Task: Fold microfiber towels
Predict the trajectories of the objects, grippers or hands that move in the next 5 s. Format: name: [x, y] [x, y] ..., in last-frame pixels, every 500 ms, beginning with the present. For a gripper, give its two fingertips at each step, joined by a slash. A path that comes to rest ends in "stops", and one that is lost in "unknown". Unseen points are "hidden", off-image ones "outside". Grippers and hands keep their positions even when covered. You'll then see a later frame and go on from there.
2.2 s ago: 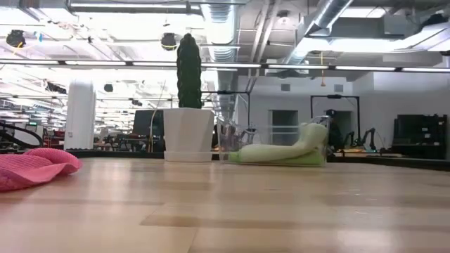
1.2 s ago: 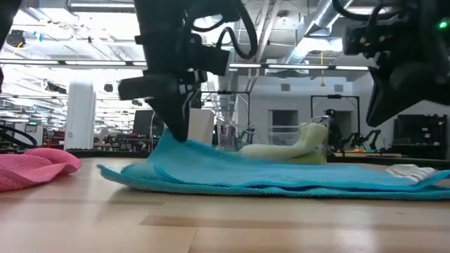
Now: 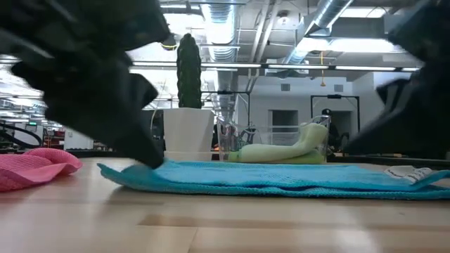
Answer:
blue microfiber towel: [278, 180] [271, 181] [271, 181] [271, 181] [271, 181] [271, 181] [272, 181] [276, 178] [277, 171] [276, 164] [265, 166]
robot's left gripper: [163, 165]/[163, 165] [99, 176]/[99, 176] [242, 74]/[242, 74] [279, 119]/[279, 119] [271, 172]/[271, 172] [276, 158]/[276, 158] [269, 163]/[269, 163] [273, 166]/[273, 166] [272, 167]/[272, 167] [266, 150]/[266, 150] [218, 159]/[218, 159]
robot's right gripper: [346, 152]/[346, 152] [353, 179]/[353, 179] [403, 106]/[399, 107] [355, 120]/[354, 118] [340, 151]/[337, 149] [344, 178]/[341, 174] [346, 166]/[345, 166] [336, 155]/[336, 155] [298, 120]/[298, 120] [278, 108]/[278, 108] [265, 125]/[265, 125]

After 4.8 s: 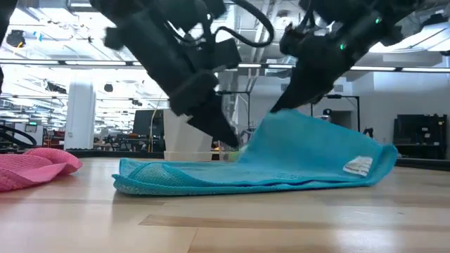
blue microfiber towel: [273, 164] [254, 169] [241, 173] [238, 174] [238, 174] [238, 174] [237, 175] [235, 175] [233, 176] [229, 176] [229, 176]
robot's left gripper: [237, 146]/[237, 146] [205, 171]/[205, 171] [207, 172]/[207, 172] [208, 171]/[208, 171] [208, 171]/[208, 171] [208, 141]/[208, 141] [242, 120]/[242, 120] [236, 158]/[236, 158] [229, 166]/[229, 166] [228, 164]/[228, 164] [224, 160]/[224, 160]
robot's right gripper: [272, 112]/[272, 112] [247, 125]/[247, 125] [219, 146]/[219, 146] [215, 147]/[216, 147] [213, 147]/[214, 147] [207, 115]/[210, 117] [252, 102]/[253, 108] [262, 173]/[262, 175] [266, 119]/[266, 119] [279, 182]/[279, 182] [281, 185]/[281, 185]

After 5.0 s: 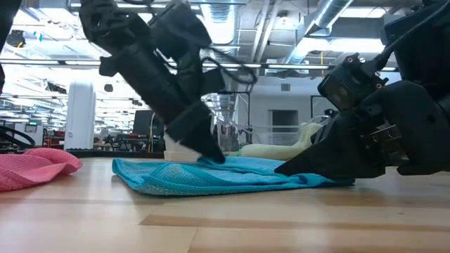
blue microfiber towel: [229, 176] [227, 177] [225, 177] [224, 176] [222, 175] [219, 175] [219, 175] [214, 174] [211, 176] [205, 181] [205, 184]
robot's left gripper: [224, 160]/[224, 160] [215, 155]/[215, 155] [192, 164]/[192, 164] [188, 168]/[188, 168] [193, 163]/[193, 163] [178, 118]/[178, 118] [120, 157]/[120, 157] [108, 166]/[108, 166] [102, 181]/[102, 181] [79, 186]/[79, 186] [71, 152]/[71, 152]
robot's right gripper: [281, 185]/[281, 185] [279, 185]/[278, 184] [280, 187]/[279, 187] [255, 96]/[254, 98] [213, 153]/[214, 153] [206, 144]/[208, 144] [215, 79]/[215, 82] [166, 125]/[166, 129] [208, 117]/[205, 119] [261, 214]/[255, 207] [279, 220]/[271, 212]

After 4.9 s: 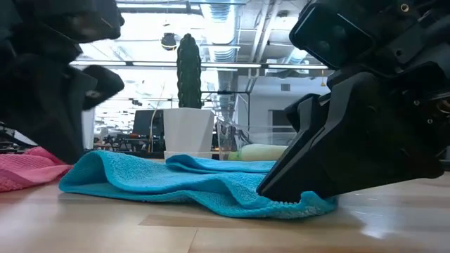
blue microfiber towel: [205, 184] [205, 184] [205, 184] [210, 186] [208, 186] [214, 187] [219, 188] [223, 188] [229, 190] stops
robot's left gripper: [74, 165]/[74, 165] [129, 90]/[129, 90] [93, 159]/[93, 159] [64, 191]/[64, 191] [109, 105]/[109, 105] [66, 198]/[66, 198] [72, 194]/[72, 194] [75, 192]/[75, 192] [77, 190]/[77, 190] [77, 188]/[77, 188] [90, 119]/[90, 119]
robot's right gripper: [278, 219]/[269, 211] [280, 222]/[271, 213] [282, 224]/[273, 215] [285, 229]/[276, 220] [285, 229]/[276, 220] [285, 221]/[276, 213] [322, 58]/[307, 69] [309, 192]/[297, 186] [339, 205]/[322, 197] [378, 252]/[355, 236] outside/[358, 241]

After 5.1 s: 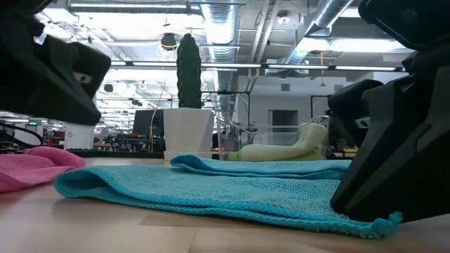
robot's left gripper: [96, 122]/[96, 122] [60, 222]/[60, 222] [130, 108]/[130, 108] [104, 212]/[104, 212] [109, 210]/[109, 210] [114, 201]/[114, 201] [115, 198]/[115, 198] [116, 179]/[116, 179] [64, 116]/[58, 116] [96, 156]/[10, 185] [87, 201]/[7, 247]
robot's right gripper: outside/[357, 242] outside/[359, 244] outside/[352, 243] outside/[362, 248] outside/[435, 181] outside/[368, 122] outside/[347, 212] outside/[369, 252] outside outside outside

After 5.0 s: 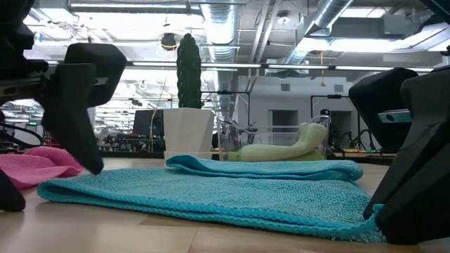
blue microfiber towel: [228, 195] [230, 195] [238, 186] [259, 173] [286, 162] [308, 154] [309, 159] [305, 163] [295, 164] stops
robot's left gripper: [87, 201]/[7, 247] [63, 227]/[48, 235] [71, 210]/[71, 210] [134, 159]/[134, 159] [212, 124]/[212, 124] [229, 124]/[229, 124] [236, 136]/[236, 136] [242, 135]/[242, 135] [246, 131]/[245, 135] [257, 60]/[257, 57] [241, 120]/[241, 120]
robot's right gripper: outside outside outside/[392, 251] [383, 128]/[380, 128] [385, 134]/[384, 134] [387, 110]/[386, 110] [381, 132]/[380, 132] [378, 150]/[377, 148] [372, 152]/[370, 148] [350, 79]/[352, 79] [339, 147]/[341, 147]

